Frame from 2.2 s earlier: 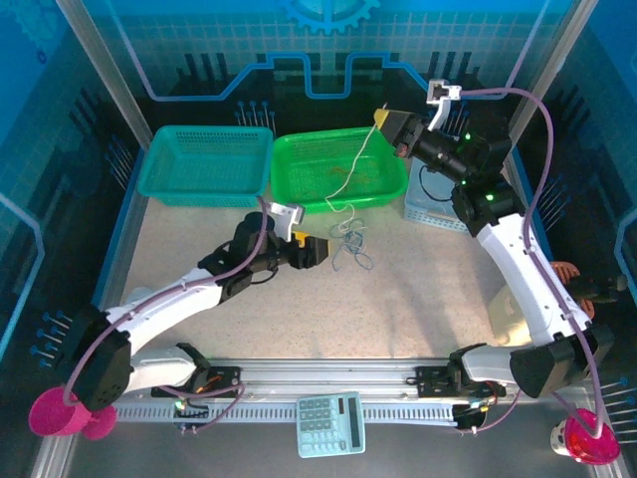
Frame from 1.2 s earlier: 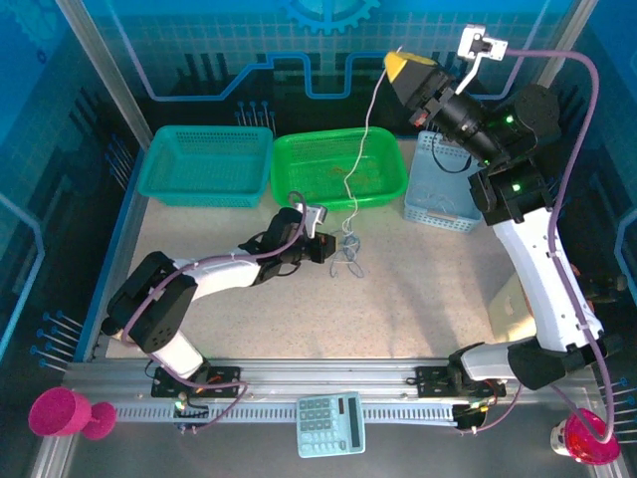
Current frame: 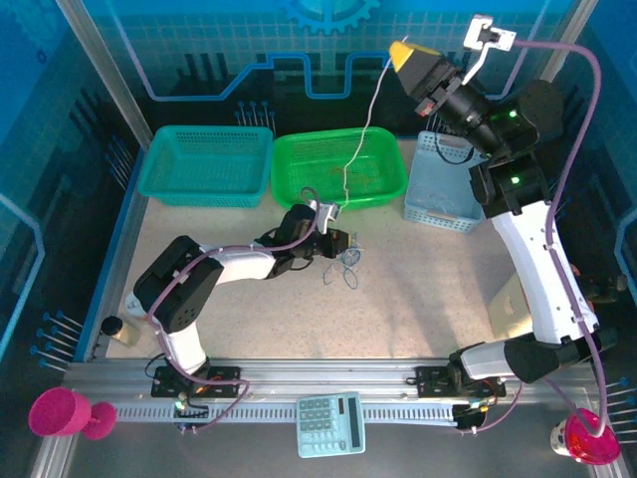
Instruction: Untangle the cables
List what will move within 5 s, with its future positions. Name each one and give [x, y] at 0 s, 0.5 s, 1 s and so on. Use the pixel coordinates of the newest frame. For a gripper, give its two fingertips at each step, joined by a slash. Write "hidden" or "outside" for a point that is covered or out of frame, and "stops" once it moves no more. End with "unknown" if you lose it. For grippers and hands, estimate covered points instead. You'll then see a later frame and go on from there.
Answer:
white cable: [362, 139] [366, 114] [353, 142] [358, 160] [326, 187] [306, 215] [302, 215] [265, 180] [227, 143] [217, 144] [238, 176]
robot's left gripper: [350, 239]/[350, 239] [340, 251]/[346, 252] [319, 228]/[341, 237] [295, 223]/[321, 237] [309, 173]/[332, 193] [331, 174]/[341, 186] [331, 174]/[332, 174] [283, 127]/[284, 127] [224, 69]/[224, 69] [213, 76]/[215, 76] [201, 110]/[230, 97]
robot's right gripper: [394, 47]/[395, 47] [419, 30]/[419, 30] [398, 71]/[398, 71] [388, 87]/[389, 87] [354, 127]/[355, 127] [327, 155]/[327, 154] [320, 163]/[328, 156] [338, 171]/[362, 161] [350, 187]/[376, 182] [357, 216]/[381, 211] [351, 233]/[372, 228]

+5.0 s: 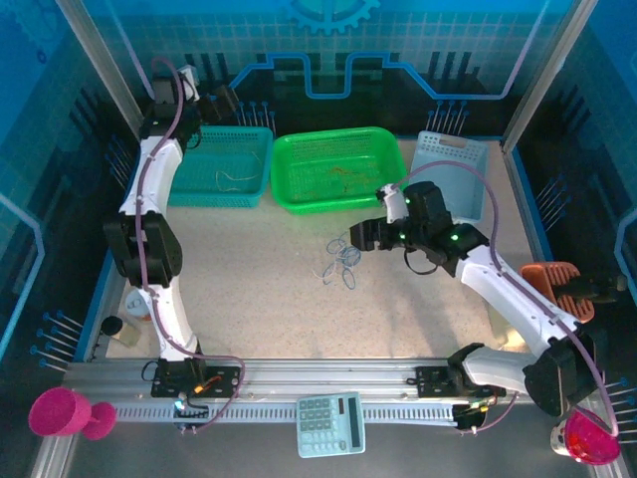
white cable: [333, 264] [333, 264] [333, 264] [333, 264] [333, 264] [333, 263] [333, 262] [332, 260] [331, 257] [331, 256] [330, 246]
blue cable: [344, 250] [344, 250] [344, 250] [344, 250] [344, 251] [341, 254] [336, 258] [332, 264] [328, 270] [327, 268] [322, 260]
blue cable: [342, 268] [342, 268] [342, 268] [342, 268] [342, 268] [341, 271] [338, 275] [335, 280] [332, 285] [332, 283] [332, 275]
robot's left gripper: [201, 110]/[230, 97] [242, 151]/[268, 138] [287, 247]/[306, 246] [310, 256]/[324, 259] [307, 261]/[319, 264] [312, 265]/[313, 265] [317, 237]/[317, 237] [327, 216]/[327, 216] [326, 220]/[326, 220] [327, 216]/[327, 216] [330, 212]/[330, 212]
robot's right gripper: [351, 233]/[373, 228] [346, 239]/[367, 235] [354, 244]/[375, 243] [352, 247]/[372, 248] [350, 250]/[370, 251] [340, 244]/[357, 246] [346, 252]/[357, 254] [346, 258]/[358, 260] [357, 239]/[374, 241] [339, 251]/[355, 246] [331, 252]/[340, 250]

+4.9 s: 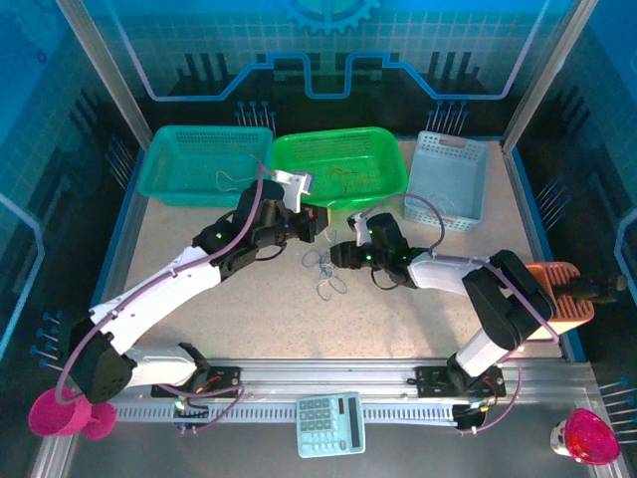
white cable: [328, 250] [335, 228] [335, 213] [313, 168] [316, 178] [255, 147] [225, 156] [212, 177] stops
blue cable: [330, 278] [339, 262] [317, 276] [324, 256] stops
robot's left gripper: [329, 212]/[330, 213] [335, 198]/[335, 198] [328, 160]/[328, 160] [293, 118]/[293, 118] [269, 104]/[269, 104] [225, 82]/[225, 82] [190, 85]/[191, 85] [193, 119]/[225, 106] [261, 193]/[286, 187] [284, 244]/[304, 242] [292, 240]/[310, 240]
robot's right gripper: [331, 252]/[343, 250] [335, 252]/[338, 252] [336, 251]/[337, 251] [344, 266]/[349, 265] [346, 267]/[352, 266] [348, 261]/[364, 257] [353, 260]/[371, 256] [355, 261]/[374, 257] [358, 257]/[376, 254] [385, 231]/[403, 233] [389, 214]/[406, 217]

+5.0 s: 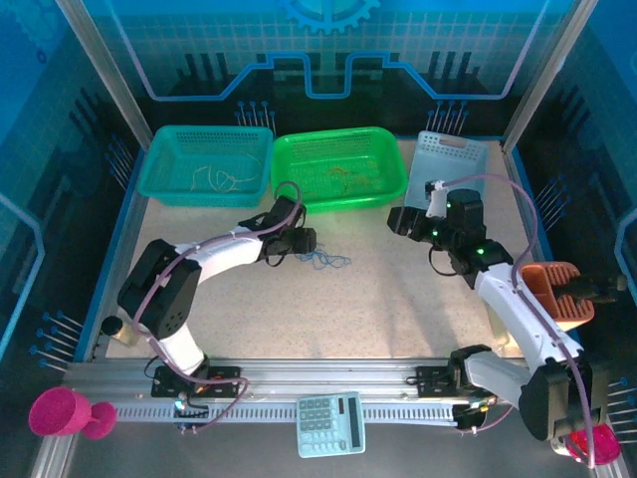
blue cable: [315, 252] [315, 252] [316, 255] [319, 248] [322, 248] [324, 253] [324, 256] [322, 269] stops
blue cable: [324, 258] [324, 258] [325, 260] [329, 263] [329, 268] [326, 274] [325, 276] stops
robot's left gripper: [292, 240]/[310, 240] [294, 241]/[309, 242] [302, 241]/[302, 241] [312, 218]/[313, 218] [313, 207]/[313, 207] [320, 208]/[320, 208] [326, 211]/[326, 211] [323, 210]/[335, 214] [312, 222]/[331, 229] [288, 245]/[314, 246] [282, 243]/[310, 244]
robot's right gripper: [389, 213]/[406, 216] [366, 246]/[382, 248] [357, 251]/[374, 252] [351, 251]/[368, 252] [352, 220]/[369, 220] [333, 195]/[348, 197] [324, 186]/[335, 189] [326, 177]/[326, 177] [329, 167]/[330, 167] [339, 248]/[353, 248] [331, 284]/[345, 282]

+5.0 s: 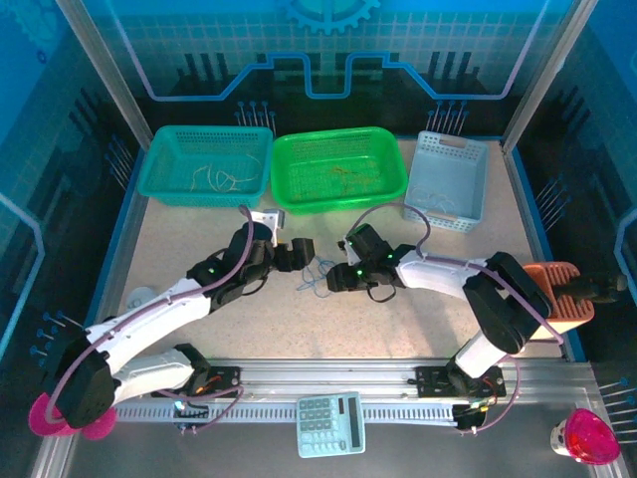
blue cable: [321, 273] [318, 272] [318, 177] [331, 196] [331, 209] [338, 221] [358, 235] [382, 233] [360, 217] [348, 212] [344, 214]
blue cable: [324, 280] [320, 277] [317, 186] [330, 205] [330, 217] [341, 227] [368, 236] [383, 236] [365, 230] [356, 227] [348, 231]
robot's left gripper: [282, 243]/[310, 244] [280, 241]/[309, 242] [281, 232]/[311, 236] [279, 218]/[308, 221] [290, 221]/[315, 214] [303, 220]/[317, 215] [298, 210]/[298, 210] [265, 206]/[265, 205] [285, 224]/[301, 216] [316, 229]/[327, 216] [332, 226]/[337, 210]
robot's right gripper: [331, 284]/[345, 282] [330, 278]/[331, 278] [341, 195]/[341, 195] [344, 206]/[344, 206] [345, 218]/[346, 218] [341, 221]/[342, 221] [370, 233]/[370, 233] [394, 232]/[394, 232] [378, 215]/[379, 215] [365, 209]/[365, 209] [358, 211]/[358, 211]

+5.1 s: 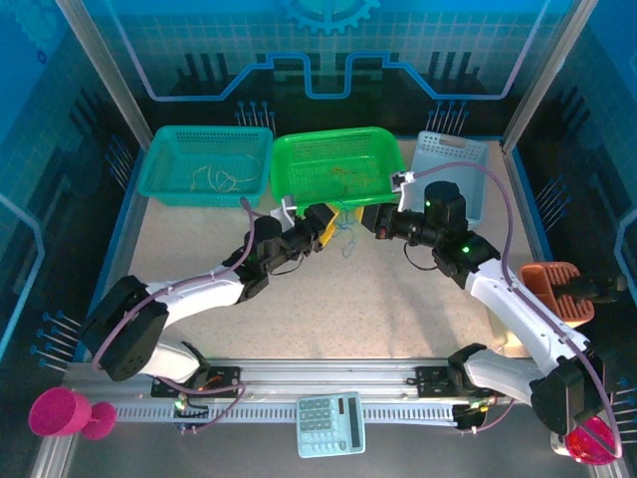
blue cable: [343, 214] [350, 223] [344, 209] [349, 207] [350, 198] [340, 170] [333, 155] [340, 139] [351, 122] [349, 142] [343, 167]
blue cable: [346, 232] [357, 240] [343, 258] [343, 258] [347, 254] [344, 243] [336, 208] [339, 214] [340, 232] [339, 241] [339, 241]
robot's left gripper: [334, 224]/[338, 210] [332, 208]/[333, 207] [346, 184]/[346, 184] [351, 178]/[351, 178] [346, 148]/[346, 148] [328, 106]/[328, 106] [330, 101]/[330, 100] [341, 98]/[341, 98] [358, 80]/[358, 79] [346, 75]/[346, 75] [333, 131]/[345, 127]
robot's right gripper: [357, 211]/[358, 211] [362, 218]/[362, 218] [358, 238]/[378, 235] [342, 234]/[361, 226] [349, 231]/[350, 231] [355, 254]/[363, 253] [352, 256]/[366, 254] [338, 230]/[357, 225] [335, 218]/[354, 214] [351, 230]/[371, 228] [365, 236]/[386, 236]

